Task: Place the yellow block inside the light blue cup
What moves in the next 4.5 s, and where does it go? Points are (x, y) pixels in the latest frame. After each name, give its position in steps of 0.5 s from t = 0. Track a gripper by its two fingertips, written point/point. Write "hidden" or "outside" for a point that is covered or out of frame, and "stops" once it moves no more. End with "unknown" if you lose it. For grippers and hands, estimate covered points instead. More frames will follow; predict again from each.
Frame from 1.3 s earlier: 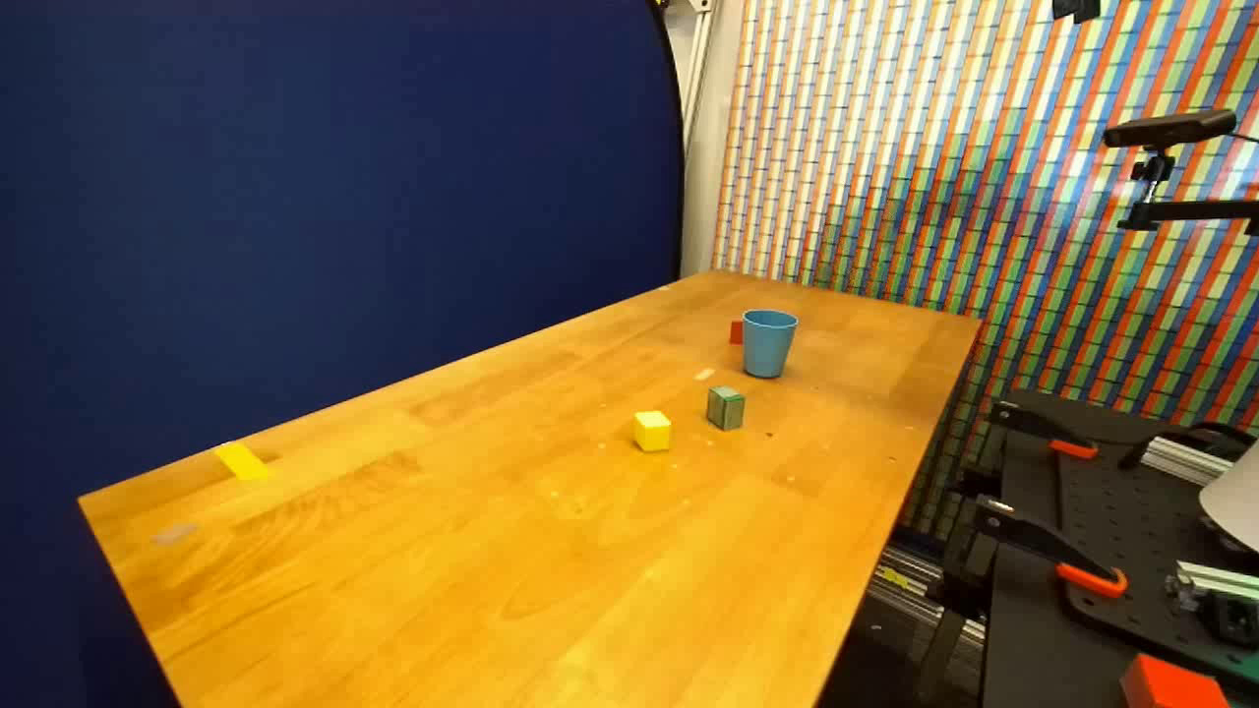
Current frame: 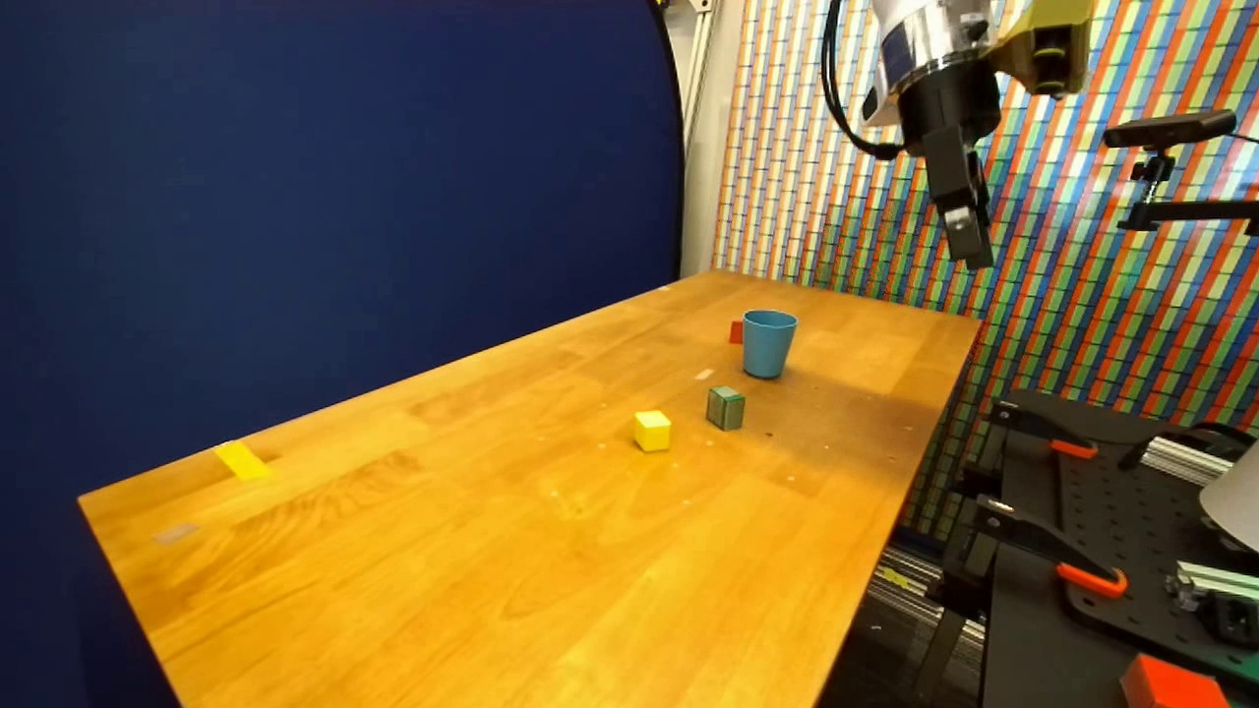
yellow block: (651, 431) (651, 431) (651, 431) (651, 431) (651, 431) (653, 420) (672, 383) (726, 336) (781, 289) (811, 264)
gripper: (979, 269)/(968, 262) (935, 400)/(943, 422) (796, 441)/(797, 478) (706, 443)/(704, 485) (668, 419)/(663, 459) (655, 436)/(653, 457) (671, 356)/(664, 371) (768, 242)/(755, 253) (826, 250)/(811, 259) (810, 295)/(796, 305)

